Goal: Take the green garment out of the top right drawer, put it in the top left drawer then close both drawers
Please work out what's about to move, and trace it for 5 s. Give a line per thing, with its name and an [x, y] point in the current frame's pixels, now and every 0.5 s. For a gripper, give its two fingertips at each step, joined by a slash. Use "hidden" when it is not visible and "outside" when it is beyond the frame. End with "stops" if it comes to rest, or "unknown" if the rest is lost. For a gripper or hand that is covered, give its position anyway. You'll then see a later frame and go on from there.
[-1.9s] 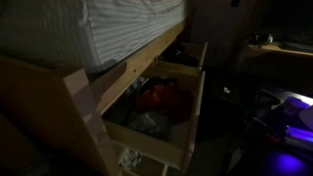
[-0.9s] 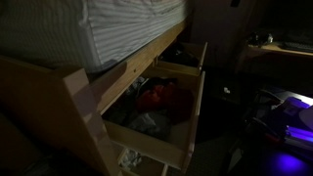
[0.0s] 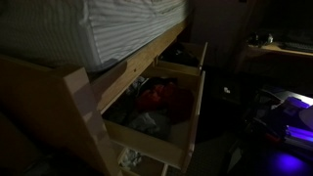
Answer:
gripper: outside outside outside outside/[270, 0] [266, 9]/[266, 14] [249, 22]/[245, 27] [224, 35]/[217, 40] [214, 36]/[204, 40] [212, 39]/[202, 44] [215, 42]/[209, 48] [229, 35]/[222, 42]

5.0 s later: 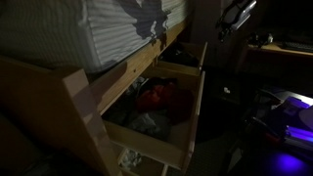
gripper: [229, 35]/[222, 42] [217, 40]/[214, 46] [213, 41]/[212, 47] [206, 48]/[208, 54] [200, 53]/[201, 59] [197, 53]/[197, 59] [194, 57]/[193, 62] [194, 58]/[193, 64] [195, 62]/[194, 66] [194, 61]/[194, 61] [191, 53]/[191, 54]

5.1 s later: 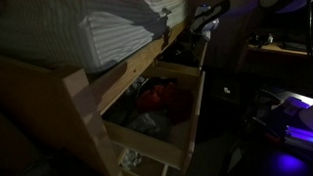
dark green garment: [185, 58] [186, 51] [186, 42] [185, 33] [187, 37] [189, 53] [186, 70] [180, 84] [175, 96] stops
gripper: [191, 53]/[191, 53] [194, 42]/[194, 43] [194, 20]/[194, 21] [191, 3]/[191, 4] [193, 1]/[195, 1] [199, 30]/[200, 30] [193, 49]/[194, 49] [189, 52]/[193, 55] [194, 53]/[202, 57] [206, 58]/[219, 61] [215, 66]/[229, 67]

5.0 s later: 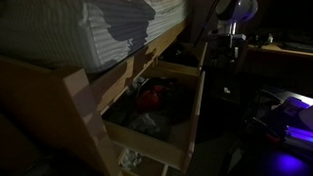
dark green garment: [175, 97] [175, 97] [175, 97] [175, 97] [169, 95] [157, 92] [147, 89] [141, 88] [134, 87] hidden hidden
wooden drawer with red clothing: [154, 115] [154, 115] [154, 115] [154, 115] [148, 113] [138, 110] [130, 107] [126, 105] [120, 104] [116, 102] [112, 101]
gripper: [215, 66]/[229, 67] [219, 71]/[233, 71] [209, 80]/[221, 83] [207, 83]/[219, 85] [203, 84]/[214, 87] [185, 85]/[196, 91] [170, 82]/[181, 89] [169, 79]/[180, 87] [164, 78]/[174, 85] [153, 78]/[163, 84] [166, 65]/[177, 70]

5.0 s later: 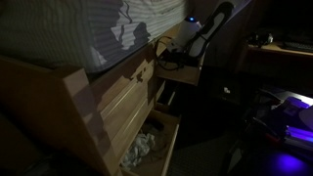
wooden drawer with dark clothing: [181, 63] [181, 63] [181, 63] [181, 63] [181, 63] [181, 63] [181, 63] [181, 63] [179, 62] [176, 61] [164, 59]
gripper: [166, 65]/[177, 70] [192, 45]/[204, 48] [198, 39]/[209, 43] [215, 35]/[222, 42] [225, 58]/[229, 65] [209, 64]/[210, 71] [209, 62]/[209, 70] [205, 58]/[205, 66] [201, 62]/[202, 70] [197, 62]/[197, 70] [180, 62]/[181, 71]

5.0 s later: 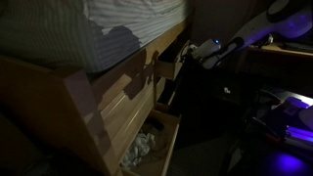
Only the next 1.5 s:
wooden drawer with dark clothing: [164, 59] [161, 58] [157, 57] [154, 56]
gripper: [180, 62]/[181, 71] [183, 61]/[184, 70] [183, 61]/[185, 69] [185, 59]/[187, 66]

